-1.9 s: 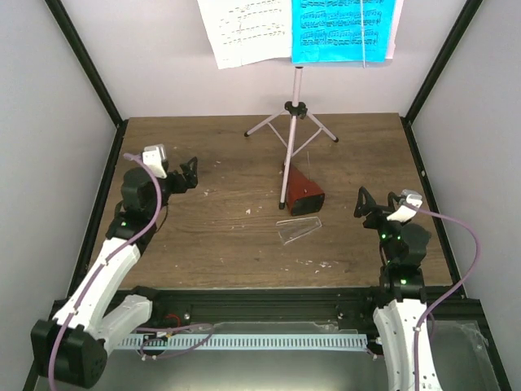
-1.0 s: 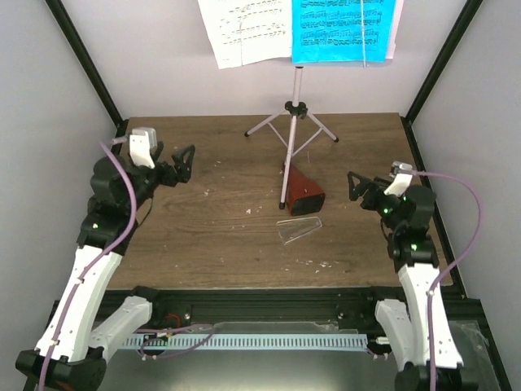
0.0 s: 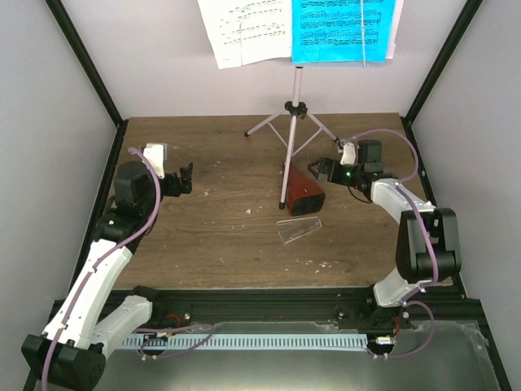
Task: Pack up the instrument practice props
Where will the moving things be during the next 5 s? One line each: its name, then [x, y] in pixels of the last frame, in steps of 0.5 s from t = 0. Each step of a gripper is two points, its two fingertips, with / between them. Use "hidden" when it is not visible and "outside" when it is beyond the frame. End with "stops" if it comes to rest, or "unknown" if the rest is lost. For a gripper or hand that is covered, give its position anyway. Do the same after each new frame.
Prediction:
red-brown metronome: [304, 191] [304, 191] [307, 199] [310, 215] [312, 226] [313, 229] [313, 229] [313, 229] [313, 229] [308, 226] [294, 223]
clear plastic metronome cover: [298, 229] [298, 229] [299, 235] [300, 251] [301, 263] stops
robot's left gripper: [158, 160]/[192, 164] [166, 162]/[199, 167] [172, 164]/[205, 170] [169, 166]/[201, 171] [170, 166]/[203, 172] [175, 166]/[207, 173] [185, 167]/[215, 176] [191, 170]/[220, 179] stops
robot's right gripper: [308, 167]/[328, 171] [302, 165]/[316, 165] [313, 170]/[313, 170] [322, 194]/[322, 194] [323, 208]/[327, 208] [311, 200]/[335, 202] [309, 201]/[332, 207] [319, 199]/[342, 208] [323, 206]/[334, 210] [326, 202]/[326, 202] [310, 199]/[310, 199]

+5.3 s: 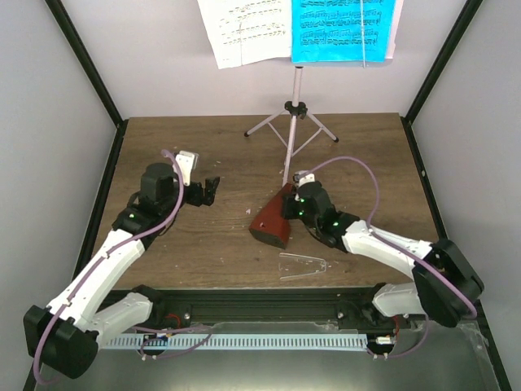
red-brown metronome: [274, 220] [261, 228] [252, 235] [245, 237] [240, 240] [238, 240] [237, 240] [232, 240] [227, 239] [225, 238] [232, 242]
robot's left gripper: [190, 170]/[219, 179] [205, 176]/[231, 183] [217, 184]/[240, 190] [225, 195]/[246, 199] [225, 202]/[242, 205] [225, 205]/[239, 208] [225, 208]/[241, 211] [228, 206]/[239, 208] [226, 204]/[237, 206] [231, 200]/[240, 203] [251, 212]/[258, 221]
robot's right gripper: [282, 195]/[282, 195] [264, 199]/[264, 199] [258, 208]/[258, 208] [251, 212]/[251, 212] [242, 213]/[242, 213] [239, 213]/[239, 213] [238, 213]/[238, 213] [235, 214]/[235, 214] [232, 213]/[243, 210] [239, 211]/[266, 205] [260, 197]/[280, 199]

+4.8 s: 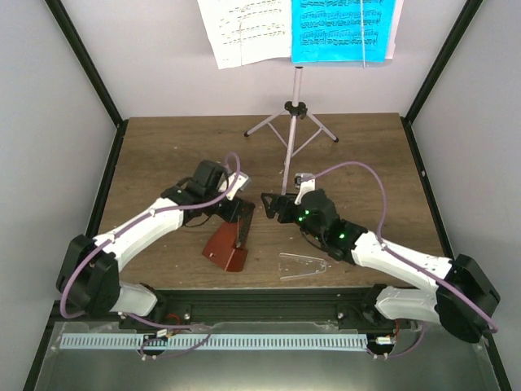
red-brown metronome: [230, 239] [235, 246] [236, 250] [236, 250] [253, 233] [252, 229] [250, 227] [250, 227] [250, 227] [243, 227] [241, 226]
robot's left gripper: [242, 204]/[251, 210] [254, 216]/[260, 225] [254, 216]/[260, 226] [253, 215]/[261, 229] [237, 192]/[257, 219] [196, 171]/[227, 184] [183, 168]/[216, 178] [180, 168]/[214, 177] [181, 168]/[215, 177] stops
robot's right gripper: [262, 196]/[285, 196] [258, 205]/[274, 207] [253, 217]/[264, 218] [253, 218]/[260, 218] [268, 204]/[279, 203] [250, 203]/[264, 201] [241, 208]/[266, 203] [286, 201]/[311, 205] [275, 226]/[293, 229] [255, 240]/[263, 238] [255, 235]/[275, 225]

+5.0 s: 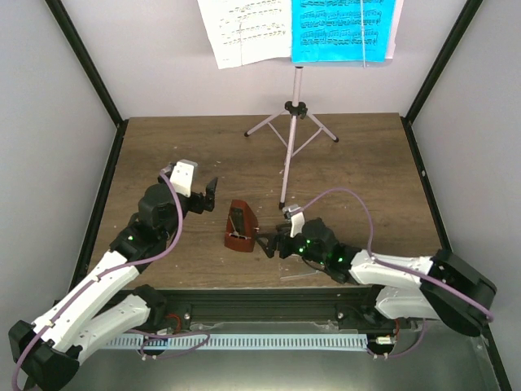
robot's left gripper: [184, 168]/[217, 179] [185, 169]/[218, 179] [185, 169]/[218, 179] [185, 169]/[218, 179] [185, 169]/[218, 179] [185, 169]/[218, 179] [185, 169]/[218, 179] [199, 172]/[229, 185] [236, 185]/[252, 196] [232, 190]/[250, 201] [246, 196]/[256, 205]
robot's right gripper: [255, 237]/[276, 228] [235, 228]/[253, 205] [230, 222]/[249, 200] [233, 220]/[253, 200] [236, 221]/[256, 203] [235, 218]/[255, 201] [235, 217]/[256, 201] [237, 218]/[257, 198] [238, 216]/[254, 190] [239, 211]/[254, 185] [257, 215]/[275, 192]

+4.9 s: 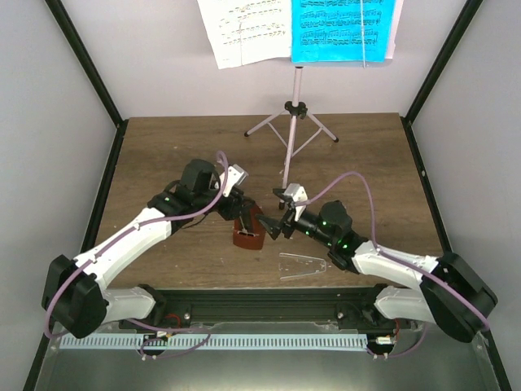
red-brown metronome: [249, 225] [261, 239] stops
robot's left gripper: [244, 194]/[254, 203] [257, 206]/[267, 221] [232, 186]/[252, 208] [213, 174]/[240, 191] [213, 174]/[239, 191] [213, 174]/[239, 191] [213, 174]/[239, 191] [213, 174]/[240, 191] [236, 187]/[254, 207] [254, 204]/[263, 216] [256, 206]/[263, 216]
robot's right gripper: [256, 215]/[274, 191] [267, 233]/[283, 209] [256, 244]/[269, 213] [249, 232]/[263, 208] [255, 233]/[266, 215] [256, 231]/[265, 216] stops

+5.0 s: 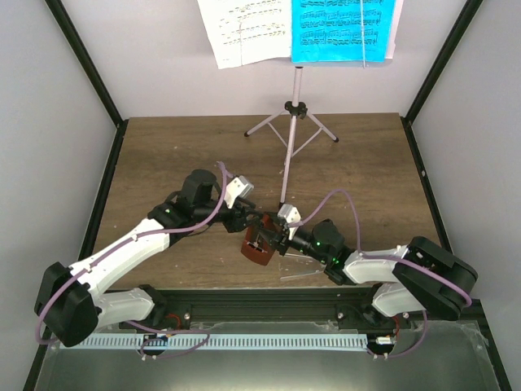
red-brown metronome: [260, 239] [262, 235] [262, 235] [262, 234] [261, 232] [262, 230] [263, 230] [264, 230] [265, 230] [265, 230] [259, 220]
robot's left gripper: [256, 207]/[263, 216] [257, 208]/[263, 216] [256, 207]/[262, 216] [256, 208]/[262, 216] [256, 207]/[262, 214] [256, 204]/[262, 211] [257, 205]/[264, 215] [238, 187]/[256, 205] [237, 210]/[255, 219] [249, 221]/[264, 230] [246, 223]/[262, 231]
robot's right gripper: [256, 227]/[264, 213] [254, 223]/[265, 209] [257, 224]/[267, 210] [257, 222]/[266, 210] [256, 218]/[265, 206] [254, 215]/[264, 203] [252, 218]/[268, 200] [264, 221]/[283, 197] [290, 229]/[307, 224] [283, 239]/[294, 238] [271, 221]/[283, 220]

